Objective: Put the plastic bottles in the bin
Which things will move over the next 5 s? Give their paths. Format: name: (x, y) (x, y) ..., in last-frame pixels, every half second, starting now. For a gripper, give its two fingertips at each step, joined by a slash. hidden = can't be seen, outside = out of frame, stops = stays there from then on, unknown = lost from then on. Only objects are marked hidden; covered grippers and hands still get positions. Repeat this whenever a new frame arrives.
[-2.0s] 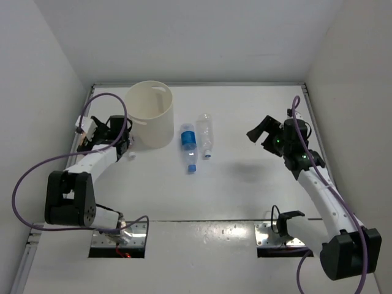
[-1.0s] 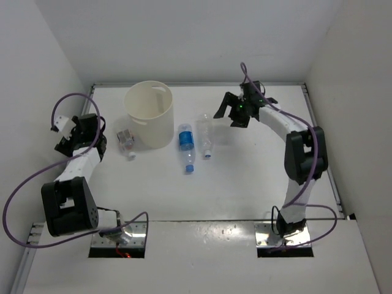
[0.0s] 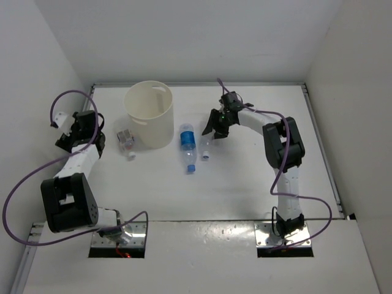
clear unlabeled plastic bottle: (208, 138) (209, 99) (179, 57) (153, 77) (149, 88) (146, 111) stops
blue-label bottle with blue cap: (188, 146) (188, 146) (188, 146) (188, 146) (188, 146) (188, 146) (188, 146) (189, 146) (198, 132) (206, 63) (163, 72)
robot's left gripper: (70, 147)/(82, 129) (75, 155)/(87, 137) (76, 152)/(89, 135) (79, 152)/(92, 135) (80, 151)/(94, 134) (82, 149)/(97, 134) stops
robot's right gripper: (204, 135)/(212, 138) (214, 89)/(222, 92) (172, 58)/(182, 59) (144, 78)/(155, 75) (144, 88)/(162, 81) (176, 62)/(202, 62) (189, 124)/(207, 130) (182, 140)/(195, 148) (198, 133)/(204, 138) (205, 45)/(212, 49) (154, 62)/(162, 61)

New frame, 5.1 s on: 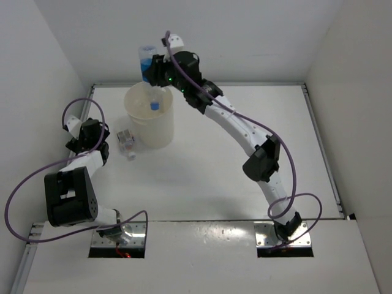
blue-label bottle with blue cap: (150, 75) (151, 101) (157, 113) stops
orange bottle: hidden (87, 140) (87, 140) (87, 140) (90, 138) (93, 137) (94, 130) (90, 97) (104, 76) (141, 84) (145, 110)
robot's left gripper: (83, 149)/(97, 133) (80, 143)/(93, 126) (66, 130)/(77, 112) (76, 136)/(91, 121) (79, 138)/(96, 127) (86, 135)/(97, 129) (88, 133)/(99, 125) (76, 99)/(86, 90) (107, 60)/(119, 53) (134, 78)/(148, 74) (117, 79)/(137, 69)
robot's right gripper: (145, 73)/(154, 70) (144, 97)/(166, 89) (171, 65)/(198, 64) (177, 81)/(202, 79) (178, 87)/(202, 86) (183, 85)/(207, 85) (186, 87)/(209, 89) (192, 88)/(214, 91) (199, 92)/(221, 96) (204, 95)/(226, 101) (205, 94)/(226, 100)

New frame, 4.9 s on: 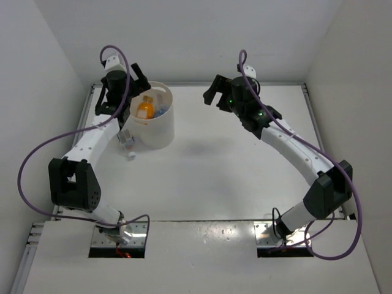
orange bottle: (145, 109) (146, 111) (146, 111) (146, 114) (144, 120) (145, 122) stops
small clear bottle with dark label and white cap: (126, 142) (126, 142) (126, 142) (126, 142) (125, 143) (126, 116) (127, 85) (136, 75) (142, 109) stops
robot's left gripper: (125, 86)/(145, 78) (74, 88)/(89, 70) (102, 126)/(119, 114) (110, 136)/(127, 127) (115, 137)/(129, 131) (100, 125)/(112, 118) (91, 66)/(105, 58) (126, 66)/(140, 61) (123, 91)/(145, 86) (85, 65)/(105, 49) (91, 141)/(109, 129)
robot's right gripper: (205, 94)/(226, 100) (206, 94)/(226, 100) (208, 95)/(229, 102) (208, 102)/(228, 109) (209, 104)/(229, 111) (207, 105)/(225, 113) (208, 107)/(226, 115) (213, 107)/(230, 116) (214, 110)/(231, 119) (219, 105)/(236, 115) (237, 114)/(258, 122)

